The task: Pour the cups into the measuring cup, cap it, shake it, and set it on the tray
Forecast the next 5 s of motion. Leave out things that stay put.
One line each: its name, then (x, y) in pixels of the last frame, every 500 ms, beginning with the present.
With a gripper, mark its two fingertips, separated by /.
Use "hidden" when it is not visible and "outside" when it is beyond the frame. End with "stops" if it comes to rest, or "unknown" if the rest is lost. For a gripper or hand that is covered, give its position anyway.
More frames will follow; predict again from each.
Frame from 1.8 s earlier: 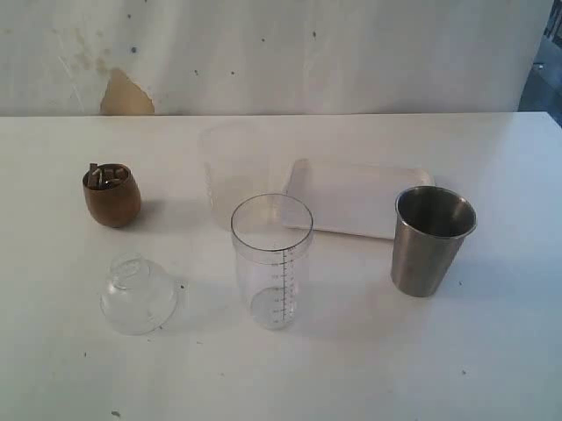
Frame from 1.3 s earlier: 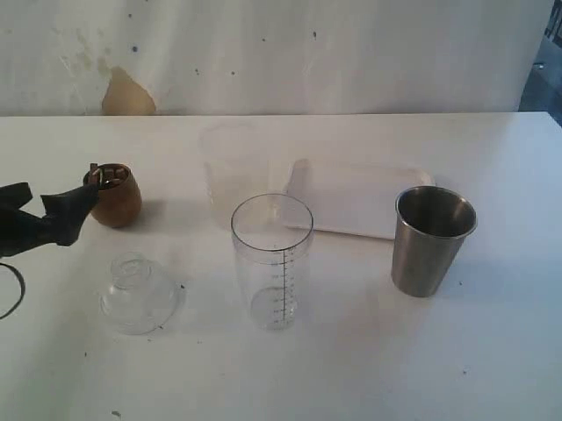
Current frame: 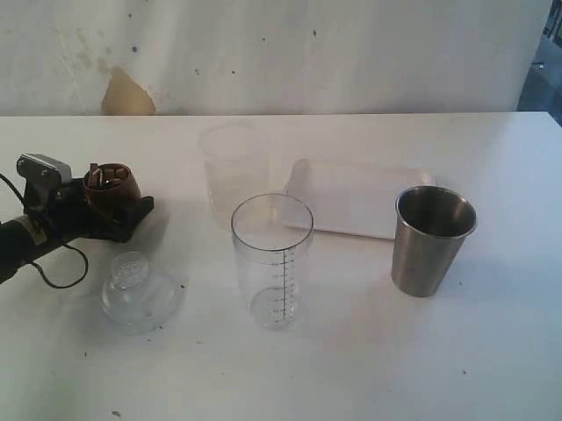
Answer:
wooden cup: (113, 196) (111, 176) (114, 150) (132, 104) (163, 96) (216, 123) (213, 151) (219, 128) (223, 125) (232, 129) (246, 130)
gold coins and brown blocks: (107, 178) (105, 159) (107, 133) (126, 86) (159, 70) (216, 100) (219, 133) (223, 110) (228, 110) (238, 117) (253, 123)
robot's left gripper: (107, 182)/(154, 201) (119, 186)/(152, 202) (106, 128)/(143, 146) (140, 95)/(176, 118) (171, 86)/(205, 115) (221, 112)/(254, 148) (220, 135)/(246, 183) (228, 115)/(254, 167) (230, 105)/(257, 157) (241, 107)/(265, 161) (255, 98)/(275, 161)

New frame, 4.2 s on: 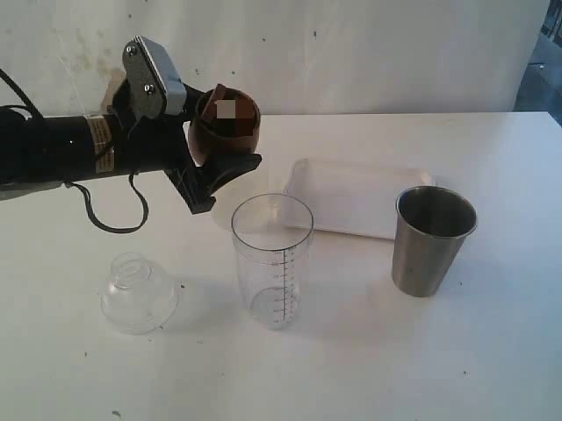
wooden cup: (224, 128) (238, 129) (249, 131) (250, 135) (252, 140) (253, 144) (256, 148) (257, 150) (258, 150) (260, 154) (262, 149)
gold coins and brown blocks: (229, 113) (244, 119) (256, 127) (258, 141) (259, 155) (262, 174) (269, 209) (275, 251) (276, 296) stops
robot's left gripper: (232, 109)/(259, 160) (255, 109)/(278, 168) (258, 99)/(274, 164) (268, 119)/(274, 186) (265, 108)/(273, 176) (270, 107)/(268, 174) (276, 110)/(262, 169) (284, 107)/(268, 163) (288, 115)/(267, 163) (290, 118)/(268, 165) (295, 122)/(269, 158)

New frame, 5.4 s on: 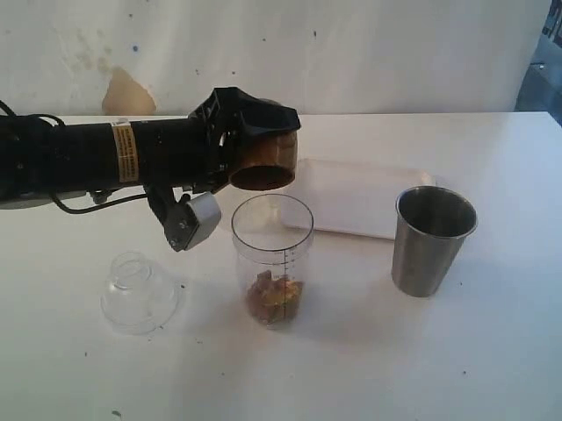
wooden cup: (263, 146) (260, 124) (257, 102) (236, 77) (158, 67) (95, 139) (120, 183) (123, 191) stops
robot's left gripper: (297, 120)/(271, 156) (298, 118)/(274, 155) (273, 62)/(290, 137) (254, 61)/(293, 106) (142, 54)/(190, 71) (99, 146)/(143, 155) (117, 175)/(157, 185) (116, 174)/(166, 188) (90, 111)/(132, 120) (3, 43)/(5, 43) outside

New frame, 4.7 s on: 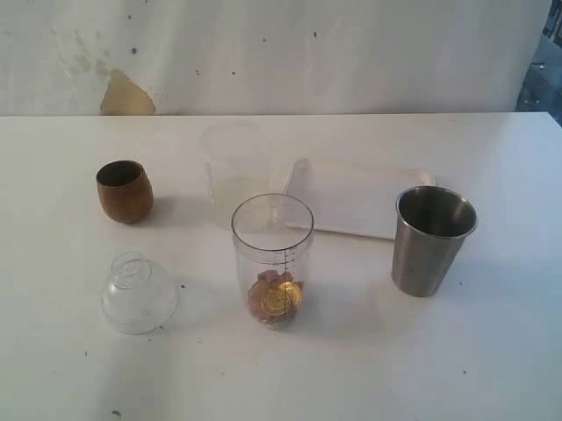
robot's right gripper: outside outside outside outside outside outside outside outside outside (440, 264)/(523, 241) (405, 254)/(475, 230)

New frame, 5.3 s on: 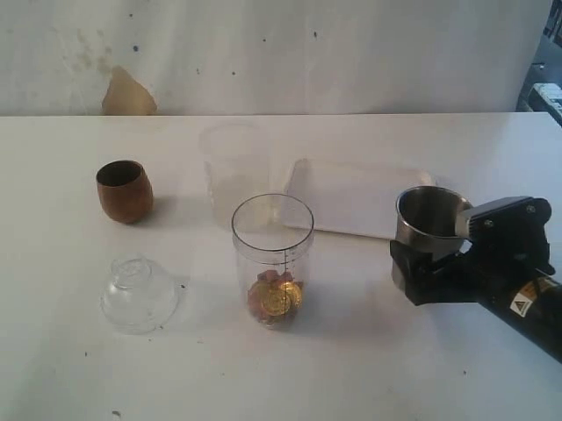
steel cup: (430, 239) (430, 238) (429, 237) (426, 225) (420, 175) (390, 120) (367, 118) (346, 129) (325, 140) (318, 146) (317, 148)
robot's right gripper: (394, 247)/(460, 226) (385, 244)/(448, 224) (385, 247)/(441, 230) (381, 250)/(426, 232) (372, 187)/(421, 165) (341, 137)/(384, 107) (313, 165)/(347, 128) (295, 181)/(322, 132) (298, 185)/(319, 129) (301, 186)/(316, 127) (303, 181)/(313, 121)

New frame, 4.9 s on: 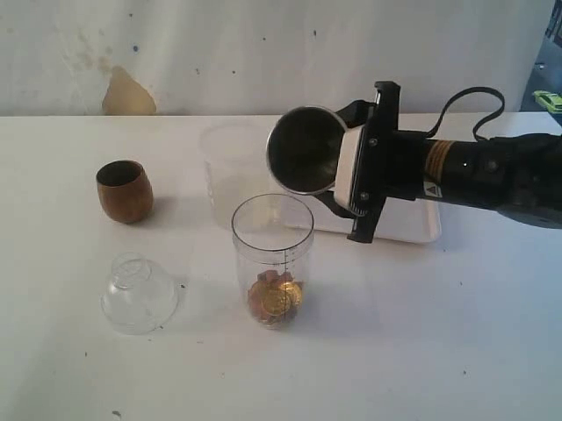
steel cup: (317, 149) (315, 146) (314, 134) (312, 129) (311, 132) (307, 138) (297, 148) (296, 149) (296, 142) stops
robot's right gripper: (303, 185)/(314, 124) (303, 178)/(312, 117) (300, 160)/(308, 98) (301, 156)/(307, 93) (302, 156)/(305, 93) (295, 159)/(293, 97) (292, 162)/(283, 103) (295, 160)/(281, 104) (296, 150)/(279, 97) stops

